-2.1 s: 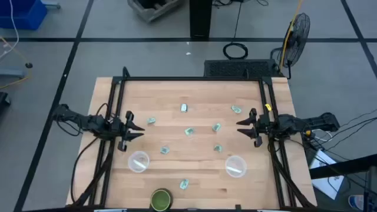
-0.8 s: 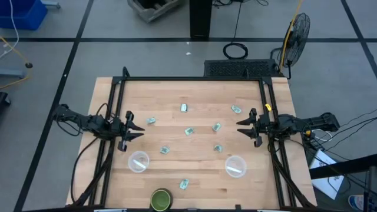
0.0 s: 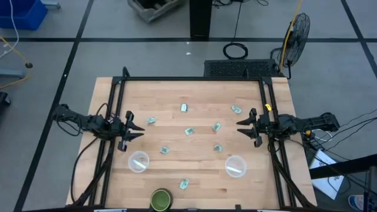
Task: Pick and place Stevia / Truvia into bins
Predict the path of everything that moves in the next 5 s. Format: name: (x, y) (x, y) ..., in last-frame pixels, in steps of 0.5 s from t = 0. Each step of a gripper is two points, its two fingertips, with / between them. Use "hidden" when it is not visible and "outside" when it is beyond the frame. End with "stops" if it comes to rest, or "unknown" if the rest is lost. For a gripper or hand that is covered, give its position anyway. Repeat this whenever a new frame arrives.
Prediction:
robot's left gripper: (144, 130)/(144, 134) (144, 130)/(144, 134) (144, 130)/(144, 134) (144, 130)/(143, 134) (144, 130)/(143, 134) (144, 130)/(143, 134) (144, 127)/(143, 131) (141, 110)/(142, 113) (139, 109)/(140, 112) (141, 110)/(141, 113) (137, 107)/(138, 109)
robot's right gripper: (237, 130)/(236, 125) (237, 130)/(236, 125) (237, 130)/(236, 125) (237, 130)/(236, 125) (237, 130)/(236, 125) (237, 130)/(236, 125) (237, 130)/(236, 125) (237, 130)/(236, 125) (239, 128)/(239, 122) (240, 127)/(239, 121) (239, 114)/(240, 107)

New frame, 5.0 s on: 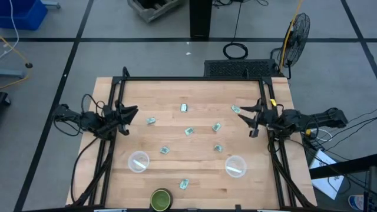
robot's left gripper: (137, 107)/(138, 109) (130, 96)/(132, 99) (137, 96)/(139, 99) (144, 93)/(146, 95) (150, 95)/(152, 98) stops
robot's right gripper: (239, 114)/(240, 107) (232, 109)/(235, 104) (235, 115)/(237, 110) (235, 111)/(238, 107) (236, 110)/(237, 109) (226, 117)/(226, 117) (235, 116)/(237, 113) (233, 116)/(237, 111) (233, 114)/(235, 110) (230, 115)/(233, 109) (229, 115)/(232, 110)

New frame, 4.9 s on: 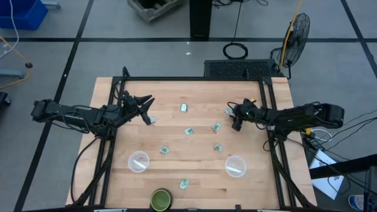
green sweetener packet: (230, 112) (230, 112) (228, 113) (226, 129) (230, 156) (233, 162) stops
robot's left gripper: (152, 95)/(155, 98) (152, 95)/(155, 98) (152, 95)/(155, 98) (152, 95)/(155, 98) (152, 95)/(155, 98) (152, 95)/(155, 98) (152, 95)/(155, 98) (152, 95)/(155, 98) (160, 108)/(161, 111) (158, 113)/(159, 116) (154, 121)/(155, 124)
robot's right gripper: (229, 115)/(232, 109) (231, 112)/(233, 110) (230, 112)/(230, 112) (224, 128)/(224, 128) (232, 156)/(232, 156) (237, 164)/(236, 164) (235, 163)/(235, 162) (233, 167)/(232, 163) (230, 155)/(229, 151) (226, 133)/(227, 129) (224, 106)/(226, 103)

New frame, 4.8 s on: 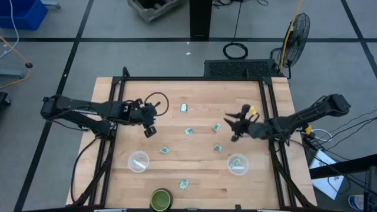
robot's left gripper: (154, 116)/(156, 119) (151, 124)/(152, 127) (148, 120)/(149, 123) (148, 120)/(150, 123) (149, 121)/(151, 124) (149, 122)/(151, 125) (151, 123)/(151, 123) (150, 126)/(150, 127) (142, 122)/(146, 128) (147, 119)/(149, 123) (148, 117)/(150, 121)

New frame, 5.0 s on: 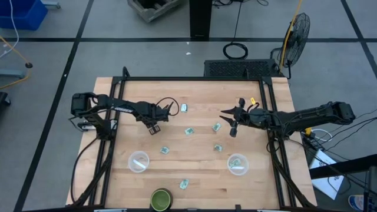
robot's left gripper: (148, 117)/(150, 121) (148, 118)/(149, 118) (144, 120)/(144, 121) (134, 153)/(134, 153) (134, 169)/(134, 169) (136, 161)/(137, 163) (140, 160)/(142, 163) (168, 122)/(170, 125) (170, 112)/(172, 115) stops
robot's right gripper: (220, 115)/(221, 111) (220, 115)/(221, 111) (220, 115)/(221, 111) (220, 116)/(222, 112) (220, 116)/(222, 112) (220, 116)/(222, 112) (220, 116)/(222, 112) (217, 128)/(217, 124) (213, 132)/(213, 128) stops

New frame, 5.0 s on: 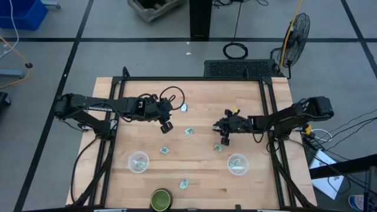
green sweetener packet: (216, 127) (216, 127) hidden hidden hidden hidden hidden (237, 168) stops
robot's left gripper: (170, 111)/(172, 114) (170, 111)/(172, 114) (170, 111)/(172, 114) (170, 111)/(172, 114) (170, 111)/(172, 114) (170, 111)/(172, 114) (170, 110)/(172, 114) (170, 110)/(172, 114) (172, 110)/(173, 113) (174, 108)/(176, 111) (189, 109)/(190, 112)
robot's right gripper: (212, 129)/(213, 125) (213, 127)/(214, 124) (213, 126)/(214, 122) (215, 124)/(215, 123) (213, 133)/(213, 133) (231, 147)/(231, 147) (241, 167)/(241, 167) (239, 168)/(239, 167) (236, 164)/(235, 160) (228, 126)/(229, 122) (224, 120)/(225, 117)

